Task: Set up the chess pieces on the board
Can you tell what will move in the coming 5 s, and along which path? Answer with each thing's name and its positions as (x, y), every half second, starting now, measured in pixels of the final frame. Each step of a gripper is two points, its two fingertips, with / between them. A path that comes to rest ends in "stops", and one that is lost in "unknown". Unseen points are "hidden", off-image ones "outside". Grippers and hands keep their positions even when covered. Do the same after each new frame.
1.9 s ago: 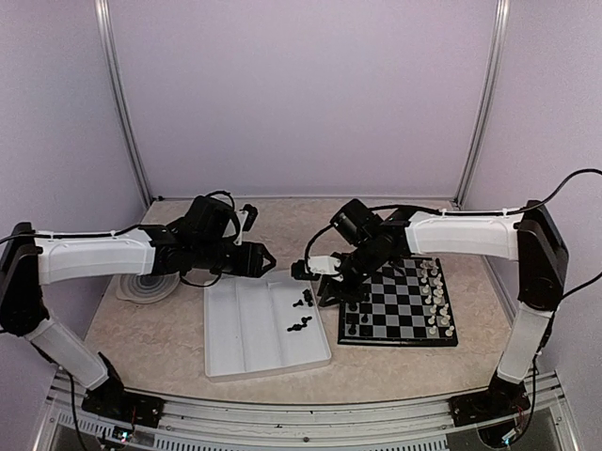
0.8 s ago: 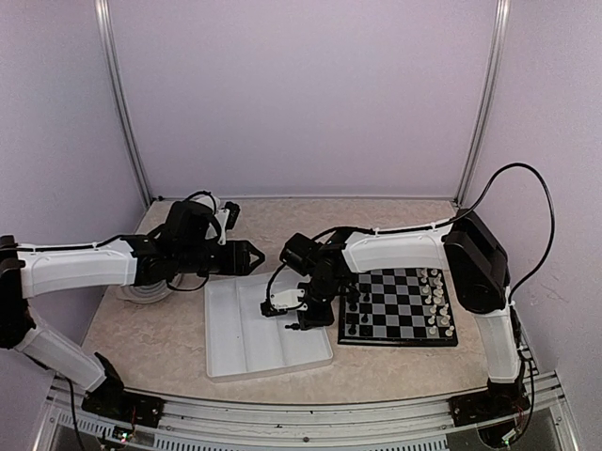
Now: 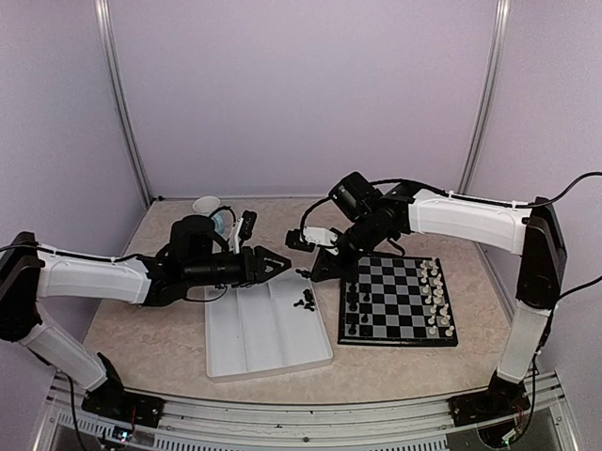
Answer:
black pawn: (303, 272) (307, 276) (309, 277) hidden hidden hidden hidden hidden hidden (366, 277) (366, 277)
black pawn: hidden hidden hidden hidden hidden hidden hidden hidden hidden (408, 266) (384, 253)
robot's left gripper: (280, 267)/(290, 263) (298, 268)/(307, 264) (304, 272)/(310, 269) (320, 255)/(322, 254) (372, 244)/(374, 244) (374, 270)/(375, 271) (370, 273)/(372, 274) (369, 273)/(373, 275) (367, 271)/(375, 275) (354, 243)/(370, 246) (367, 245)/(376, 238)
robot's right gripper: (313, 280)/(313, 278) (317, 283)/(317, 281) (317, 281)/(317, 280) (337, 289)/(337, 288) (403, 274)/(404, 273) (414, 280)/(415, 278) (413, 278)/(414, 276) (413, 278)/(413, 277) (412, 278)/(413, 277) (411, 271)/(412, 268) (385, 254)/(386, 251)

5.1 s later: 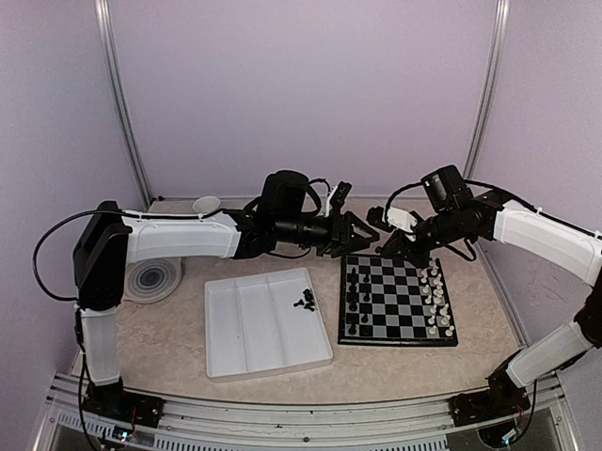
black pawn: (380, 251) (373, 256) (374, 255) (371, 253) (372, 240) (377, 232) (380, 233) (384, 234) (384, 237) (383, 239) (379, 250)
robot's left gripper: (368, 244)/(377, 237) (366, 250)/(375, 243) (368, 258)/(374, 253) (372, 256)/(376, 253) (368, 243)/(370, 241) (373, 230)/(375, 228) (377, 233)/(378, 231) (380, 236)/(382, 234) (372, 238)/(379, 233) (325, 222)/(336, 216) (294, 219)/(307, 212)
robot's right gripper: (382, 256)/(383, 252) (375, 261)/(376, 258) (375, 261)/(376, 257) (375, 262)/(377, 254) (396, 236)/(398, 228) (392, 239)/(386, 239) (389, 240)/(384, 241) (388, 237)/(385, 238) (385, 238)/(385, 238) (385, 245)/(385, 243) (381, 250)/(382, 248)

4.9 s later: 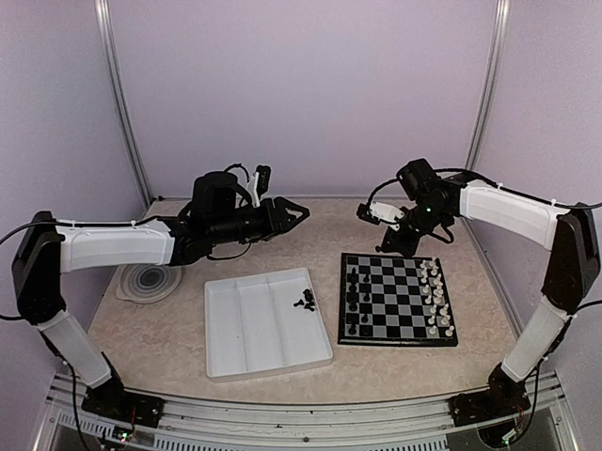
black pawn: (380, 249) (374, 257) (367, 265) stops
robot's left gripper: (295, 219)/(307, 213) (288, 223)/(303, 217) (272, 225)/(291, 218) (272, 229)/(290, 222) (274, 230)/(291, 223) (274, 232)/(291, 225) (275, 232)/(292, 225) (273, 241)/(291, 238) (288, 284)/(304, 291) (288, 292)/(304, 298) (292, 294)/(304, 300)
robot's right gripper: (383, 250)/(383, 248) (369, 253)/(370, 251) (367, 264)/(367, 262) (369, 268)/(369, 266) (369, 270)/(370, 265) (369, 271)/(370, 267) (366, 270)/(368, 265) (368, 261)/(371, 252) (376, 265)/(378, 257) (375, 270)/(377, 261) (375, 270)/(377, 261)

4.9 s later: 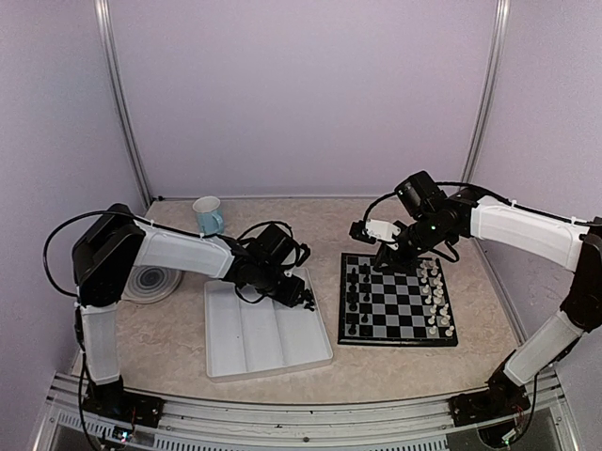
black pawn: (298, 303) hidden (299, 305) (298, 314) (287, 316) (280, 317) (280, 317) (282, 319) (292, 323) hidden hidden
robot's left gripper: (292, 293)/(304, 299) (295, 297)/(304, 301) (293, 276)/(300, 277) (305, 263)/(317, 267) (288, 290)/(299, 296) (291, 305)/(306, 309) (278, 304)/(291, 309) (284, 315)/(292, 319) (290, 317)/(298, 321) (285, 321)/(299, 326) (287, 326)/(299, 331)
robot's right gripper: (375, 270)/(376, 261) (374, 271)/(376, 262) (366, 261)/(368, 254) (355, 252)/(357, 245) (359, 255)/(361, 248) (359, 258)/(361, 250) (360, 264)/(362, 256) stops

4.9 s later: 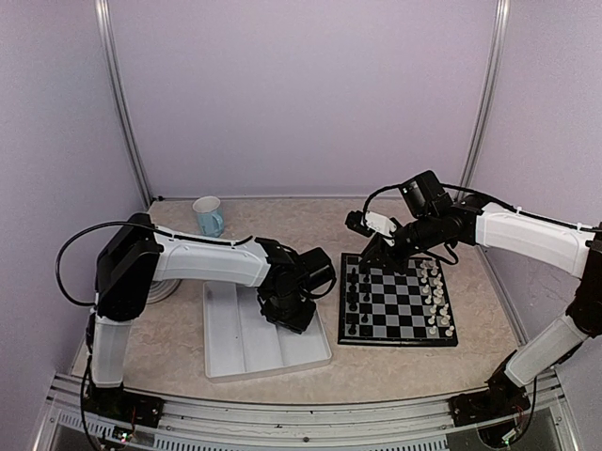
black pawn: hidden hidden hidden hidden (312, 290) (316, 290) (318, 289) (318, 287) (331, 267) (351, 255) (366, 259)
robot's left gripper: (287, 326)/(300, 331) (289, 328)/(296, 331) (286, 320)/(291, 322) (301, 290)/(306, 293) (308, 292)/(312, 296) (313, 293)/(317, 296) (315, 292)/(319, 296) (314, 293)/(319, 296) (302, 289)/(319, 301) (294, 280)/(311, 292) (294, 280)/(311, 292)
robot's right gripper: (360, 265)/(362, 258) (360, 265)/(362, 258) (351, 256)/(352, 251) (332, 290)/(331, 287) (324, 289)/(323, 288) (322, 290)/(321, 290) (320, 289)/(319, 288) (319, 290)/(319, 289) (325, 266)/(325, 265) (362, 249)/(362, 248) (368, 258)/(368, 257)

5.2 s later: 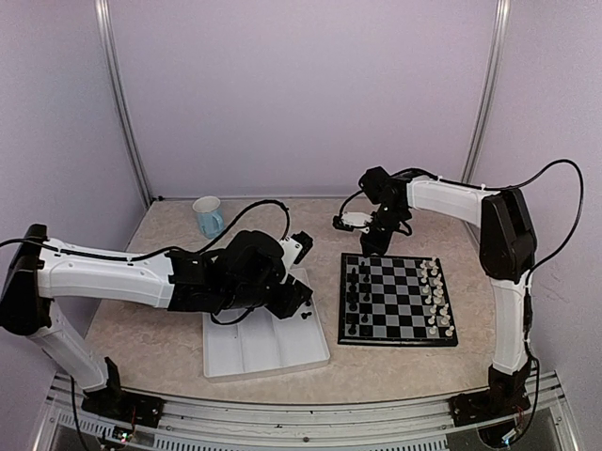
robot's left gripper: (293, 281)/(310, 293) (295, 286)/(312, 298) (295, 287)/(312, 299) (295, 290)/(312, 302) (295, 291)/(312, 303) (296, 293)/(312, 305) (296, 294)/(312, 306) (295, 294)/(311, 307) (276, 273)/(296, 280) (293, 299)/(306, 305) (296, 306)/(306, 314)
robot's right gripper: (367, 253)/(367, 252) (366, 255)/(367, 254) (365, 258)/(366, 256) (363, 255)/(365, 251) (359, 254)/(362, 248) (360, 257)/(363, 250) (361, 262)/(365, 254) (362, 263)/(365, 255) (366, 241)/(370, 232) (380, 262)/(384, 252) (382, 262)/(386, 252)

